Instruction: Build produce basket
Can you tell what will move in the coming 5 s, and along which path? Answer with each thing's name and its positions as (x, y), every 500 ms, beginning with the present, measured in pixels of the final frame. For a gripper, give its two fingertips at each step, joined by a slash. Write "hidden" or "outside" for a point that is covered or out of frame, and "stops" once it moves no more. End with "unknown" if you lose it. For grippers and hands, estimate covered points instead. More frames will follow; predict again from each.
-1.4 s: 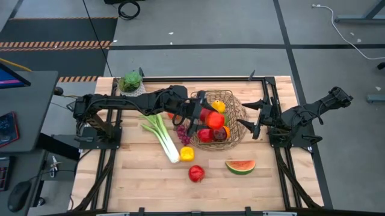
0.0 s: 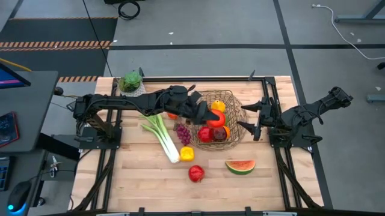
red tomato: (215, 119) (215, 119) (215, 119) (215, 119) (215, 119) (215, 119) (213, 116) (207, 102) (206, 106) (208, 105) (210, 103)
robot's left gripper: (213, 122)/(219, 118) (213, 124)/(219, 115) (213, 124)/(219, 115) (213, 122)/(219, 118) (216, 114)/(216, 126) (217, 113)/(216, 125) (215, 107)/(216, 120) (204, 97)/(208, 107) (204, 102)/(207, 112) (202, 97)/(206, 110) (184, 99)/(187, 112)

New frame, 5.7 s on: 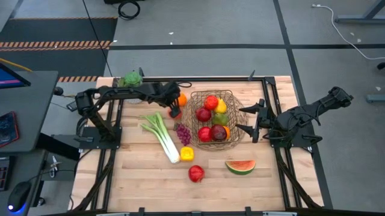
red-orange apple: (174, 113) (169, 112) (170, 110) (170, 109) (170, 109) (171, 108) (177, 106) (196, 113) (205, 121) (208, 130) (209, 134)
robot's left gripper: (171, 100)/(178, 111) (170, 105)/(178, 113) (172, 103)/(175, 115) (168, 105)/(170, 118) (169, 106)/(171, 118) (169, 106)/(171, 119) (177, 100)/(179, 114) (200, 102)/(199, 118) (207, 112)/(205, 129) (212, 125)/(208, 143) (213, 124)/(209, 142)

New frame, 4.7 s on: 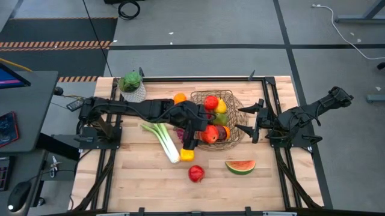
red-orange apple: (209, 134) (210, 134) (212, 128) (212, 117) (212, 119) (210, 115) (208, 110) stops
robot's left gripper: (213, 125)/(209, 143) (213, 125)/(210, 142) (217, 119)/(209, 136) (218, 110)/(207, 118) (218, 123)/(208, 120) (218, 110)/(206, 118) (207, 104)/(212, 117) (204, 111)/(216, 108) (204, 114)/(215, 105) stops

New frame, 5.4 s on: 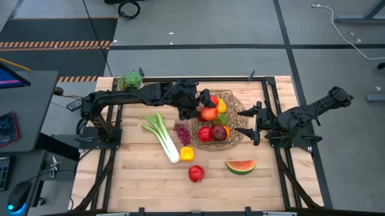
red-orange apple: (209, 112) (209, 112) (209, 112) (208, 107) (208, 105) (209, 104) (209, 103) (209, 106) (208, 110) (208, 115) (207, 120)
robot's left gripper: (204, 114)/(215, 106) (204, 113)/(216, 107) (204, 111)/(216, 109) (205, 102)/(213, 112) (207, 99)/(210, 113) (208, 98)/(211, 113) (208, 95)/(212, 110) (210, 98)/(215, 112) (210, 102)/(214, 116) (205, 109)/(209, 122) (205, 113)/(208, 127)
robot's right gripper: (235, 128)/(237, 114) (235, 128)/(237, 114) (235, 128)/(237, 114) (235, 128)/(237, 114) (233, 130)/(235, 116) (236, 134)/(237, 119) (243, 130)/(243, 116) stops

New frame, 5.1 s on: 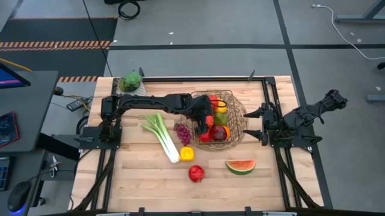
large orange: hidden hidden (180, 100) (180, 100) (180, 100) (180, 100) (179, 100) (178, 101) (178, 99) (177, 98) (186, 109)
robot's left gripper: (206, 114)/(209, 128) (206, 115)/(208, 129) (199, 99)/(202, 115) (181, 85)/(186, 99) (175, 81)/(181, 94) (179, 84)/(185, 96) (180, 94)/(185, 105) (177, 97)/(183, 108) (177, 96)/(183, 107) (175, 94)/(179, 104) (190, 107)/(191, 117)

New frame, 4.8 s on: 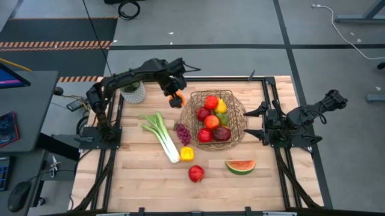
large orange: (177, 98) (197, 120) (202, 125) (207, 130) (211, 129) (212, 125) (212, 127) (210, 115) (210, 106) (213, 108) (218, 109)
robot's left gripper: (178, 99)/(181, 108) (201, 117)/(199, 128) (215, 123)/(209, 138) (219, 127)/(208, 140) (221, 127)/(209, 136) (221, 124)/(209, 124) (221, 131)/(209, 129) (219, 111)/(209, 125) (207, 102)/(217, 108) (211, 111)/(221, 109) (216, 111)/(226, 108)

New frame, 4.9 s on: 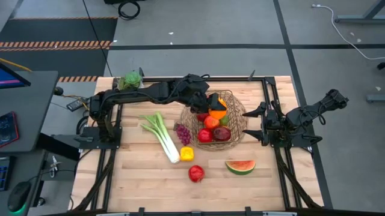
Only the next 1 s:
robot's left gripper: (216, 111)/(226, 109) (218, 101)/(223, 110) (217, 99)/(218, 114)

